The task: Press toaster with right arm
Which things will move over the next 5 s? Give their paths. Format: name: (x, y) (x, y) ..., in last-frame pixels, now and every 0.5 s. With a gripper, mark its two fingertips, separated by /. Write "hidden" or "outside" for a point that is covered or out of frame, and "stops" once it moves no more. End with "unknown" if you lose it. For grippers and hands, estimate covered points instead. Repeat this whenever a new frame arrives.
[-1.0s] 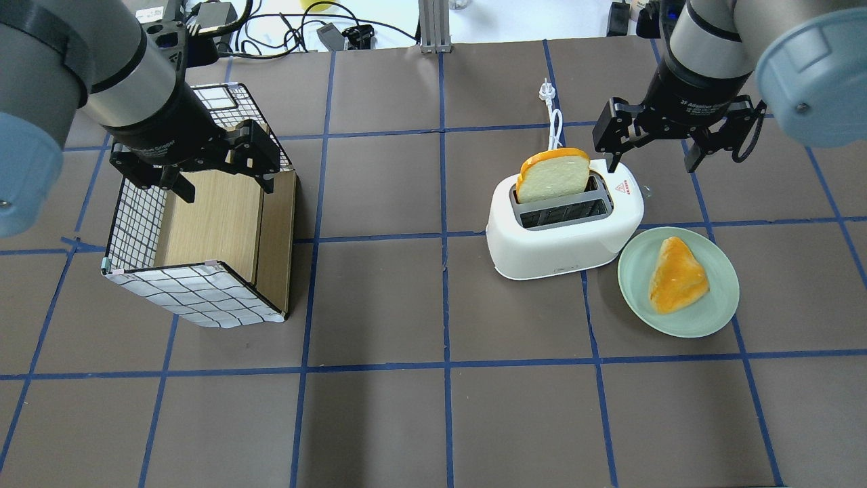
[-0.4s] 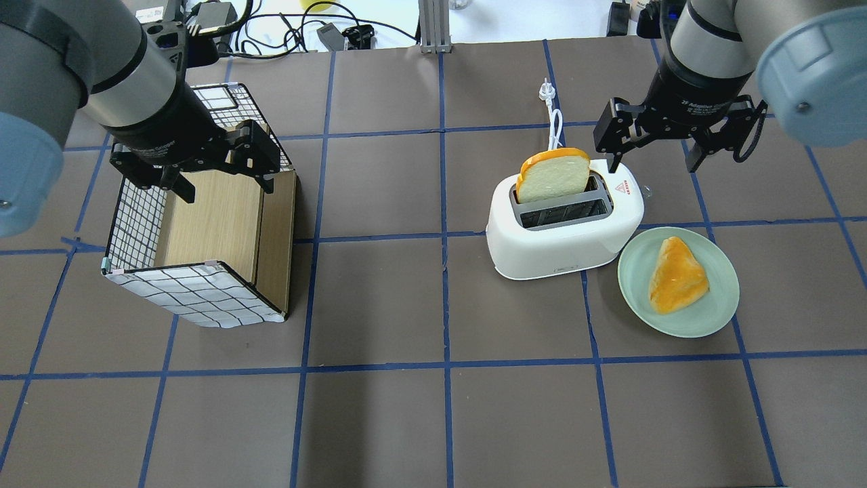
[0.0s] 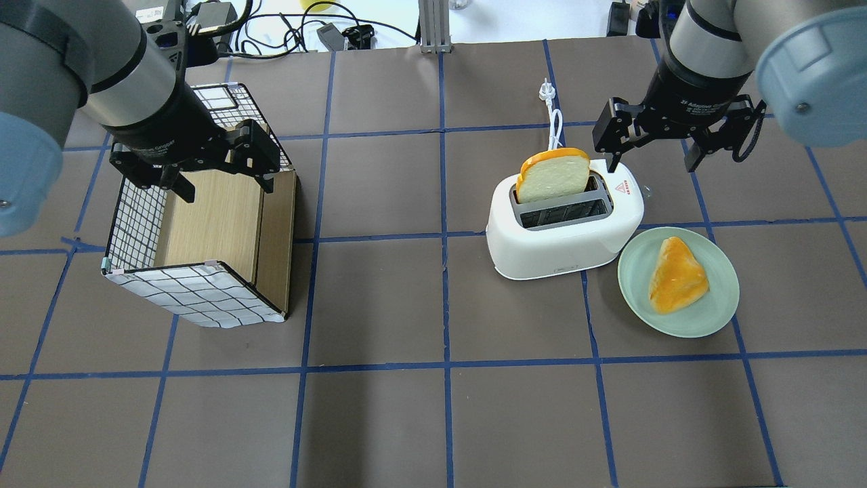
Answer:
robot's right gripper: (613, 166)/(685, 166) (614, 167)/(686, 166) (612, 159)/(684, 159) (613, 158)/(685, 159) (627, 153)/(699, 153) (688, 147)/(738, 148) (688, 162)/(688, 162) (668, 177)/(668, 178) (656, 185)/(656, 185) (648, 185)/(648, 185) (644, 190)/(645, 190)

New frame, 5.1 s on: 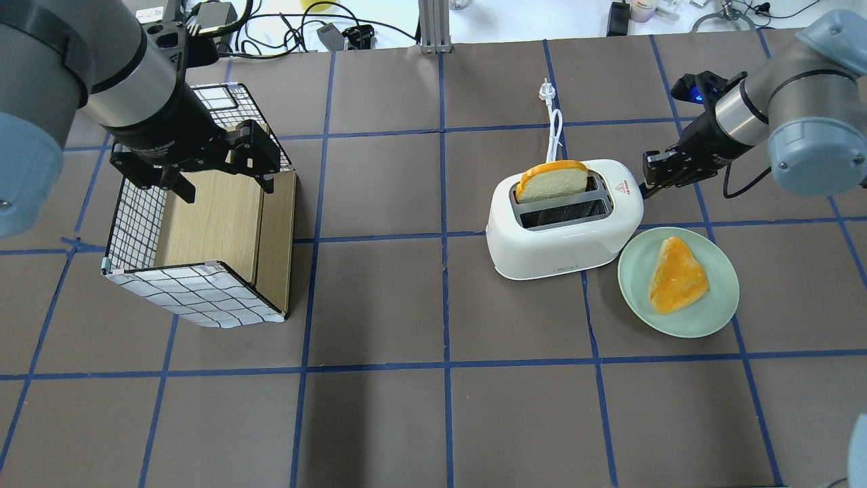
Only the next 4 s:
robot's right gripper: (643, 191)/(644, 191) (641, 194)/(642, 194) (642, 194)/(642, 194) (650, 181)/(653, 181) (669, 169)/(710, 170) (691, 156)/(754, 159) (641, 153)/(708, 154) (598, 149)/(668, 151) (595, 150)/(666, 152)

